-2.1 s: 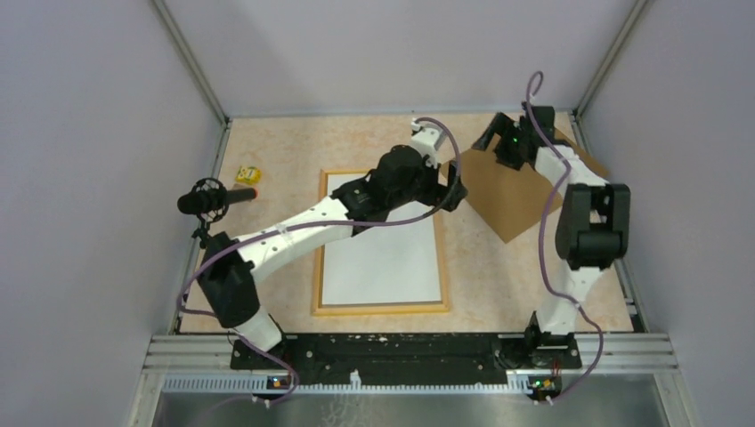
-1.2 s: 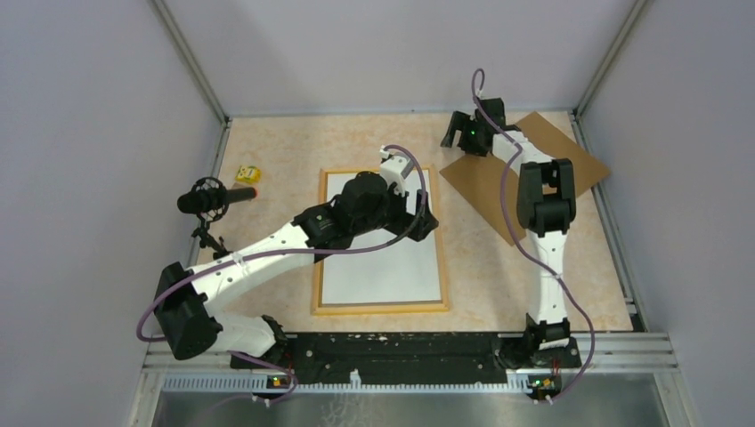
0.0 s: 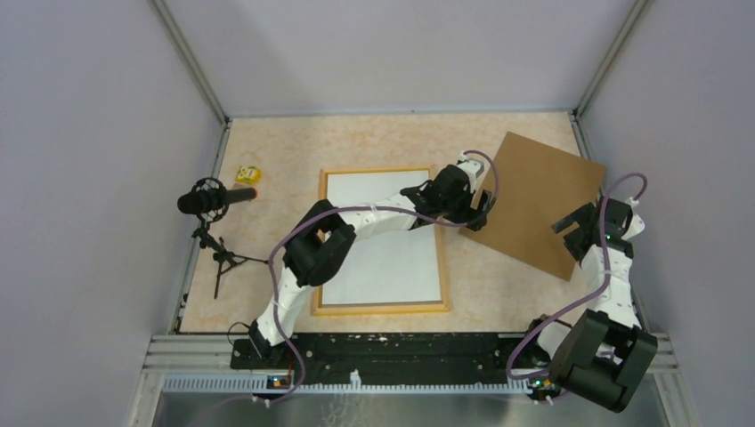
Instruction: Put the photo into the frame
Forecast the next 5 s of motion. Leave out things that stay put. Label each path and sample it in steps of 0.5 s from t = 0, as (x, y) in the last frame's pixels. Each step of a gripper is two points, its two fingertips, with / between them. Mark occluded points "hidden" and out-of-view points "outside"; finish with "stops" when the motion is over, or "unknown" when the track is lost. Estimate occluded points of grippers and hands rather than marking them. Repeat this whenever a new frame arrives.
brown backing board: (534, 202) (534, 202) (530, 198) (517, 190) (509, 185) (504, 181) (500, 176) (504, 199) (507, 223) (512, 231) (516, 242)
robot's left gripper: (458, 210)/(485, 221) (462, 211)/(489, 220) (466, 215)/(492, 218) (460, 218)/(483, 216) (472, 210)/(483, 206) (460, 206)/(460, 206) (457, 199)/(457, 199) (469, 206)/(469, 206) (490, 231)/(490, 231) (498, 241)/(504, 246) (467, 222)/(500, 258)
robot's right gripper: (560, 232)/(582, 262) (567, 242)/(583, 273) (557, 229)/(574, 256) (550, 230)/(567, 254) (532, 229)/(548, 251) (519, 229)/(537, 250) (524, 200)/(550, 222) (542, 132)/(574, 155) (536, 154)/(566, 170) (554, 177)/(564, 183) (568, 183)/(569, 183)

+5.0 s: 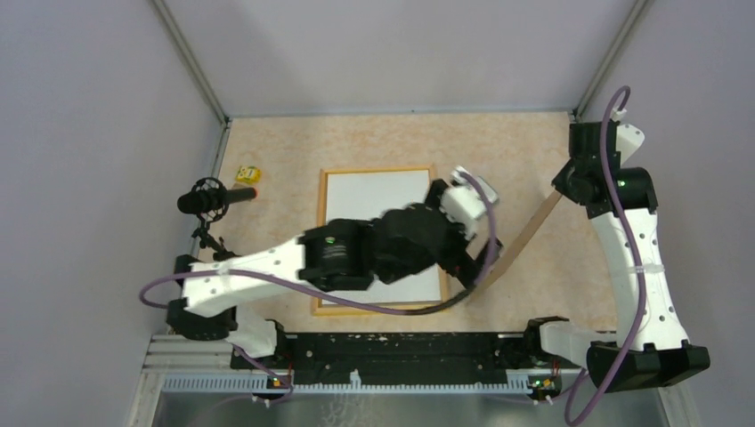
brown backing board: (517, 243) (516, 239) (518, 180) (441, 208) (403, 216) (386, 226) (381, 228) (379, 228) stops
robot's left gripper: (463, 217)/(496, 253) (391, 140)/(432, 165) (337, 145)/(379, 160) (316, 148)/(359, 156) stops
robot's right gripper: (568, 184)/(568, 184) (560, 180)/(561, 181) (547, 136)/(547, 136) (477, 163)/(477, 163) (442, 174)/(442, 174) (422, 185)/(422, 185) (416, 188)/(416, 188) (415, 189)/(415, 189) (413, 191)/(413, 192) stops

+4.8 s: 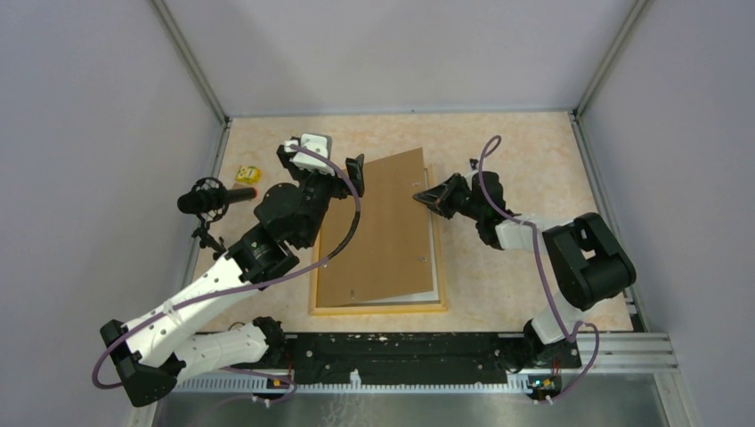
robot's left gripper: (319, 146)/(361, 154) (320, 146)/(362, 154) (320, 146)/(362, 154) (325, 148)/(366, 156) (357, 194)/(391, 201) (359, 266)/(388, 268) (362, 278)/(389, 277) stops
robot's right gripper: (414, 196)/(414, 196) (412, 200)/(413, 201) (416, 206)/(430, 214) (417, 226)/(441, 228) (417, 273)/(449, 269) (424, 275)/(453, 275) (422, 275)/(441, 272) (427, 271)/(438, 271) (431, 269)/(439, 269) (433, 269)/(440, 271) (432, 215)/(464, 222)

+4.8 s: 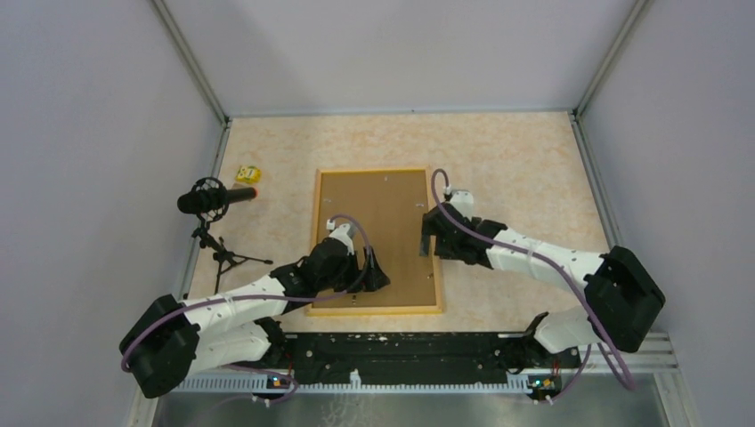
robot's right gripper: (426, 246)/(459, 248) (419, 206)/(443, 207) (421, 207)/(440, 206) (421, 204)/(433, 203) (424, 201)/(433, 202) (424, 199)/(434, 201) (419, 203)/(435, 204) (418, 199)/(432, 200) (419, 200)/(432, 200) (421, 199)/(431, 199) (426, 199)/(431, 200)

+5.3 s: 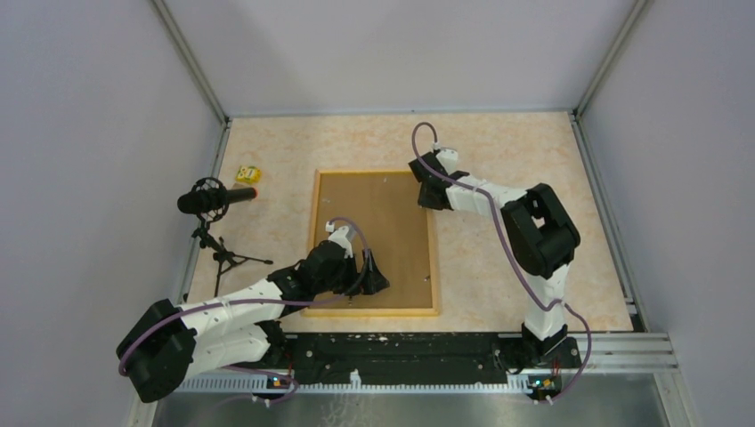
brown backing board: (372, 241) (368, 244) (372, 244) (393, 235) (398, 232) (412, 230) (423, 229) (398, 225) (397, 225) (391, 228) (390, 228)
wooden picture frame: (372, 241) (368, 244) (372, 244) (393, 235) (398, 232) (412, 230) (423, 229) (398, 225) (397, 225) (391, 228) (390, 228)
robot's left gripper: (362, 284)/(388, 283) (363, 278)/(389, 279) (360, 281)/(388, 278) (360, 308)/(384, 288) (361, 308)/(375, 294) (366, 286)/(366, 286) (343, 260)/(343, 260) (305, 254)/(326, 254) (347, 254)/(371, 254) (381, 265)/(401, 269) (405, 245)/(425, 248)
robot's right gripper: (427, 202)/(431, 203) (421, 216)/(440, 216) (431, 227)/(432, 227) (456, 244)/(457, 244) (453, 248)/(468, 266) (470, 238)/(501, 249) (471, 236)/(506, 243) (473, 228)/(504, 238) (468, 245)/(480, 248) (460, 251)/(487, 259) (455, 232)/(481, 247)

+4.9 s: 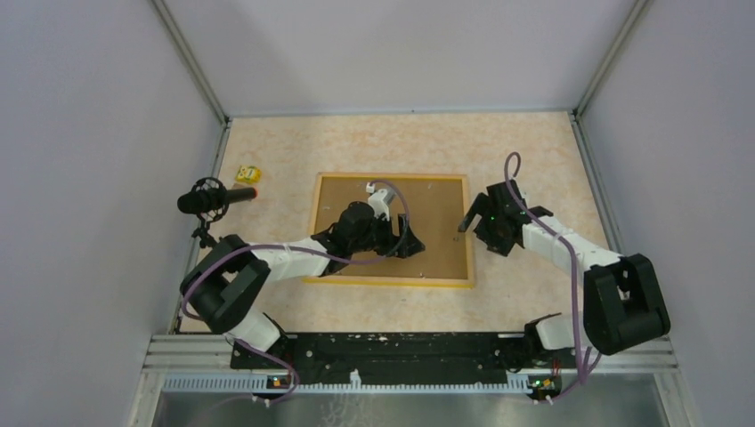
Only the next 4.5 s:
robot's left gripper: (403, 243)/(424, 246) (403, 249)/(423, 253) (369, 267)/(393, 262) (287, 249)/(314, 234) (298, 263)/(313, 255) (303, 259)/(311, 254) stops
robot's right gripper: (460, 230)/(487, 246) (459, 237)/(484, 244) (458, 239)/(482, 243) (455, 238)/(478, 242) (454, 238)/(476, 241) (455, 238)/(471, 239) (455, 238)/(470, 239) (457, 237)/(469, 238) (458, 234)/(469, 235) (461, 228)/(468, 231)

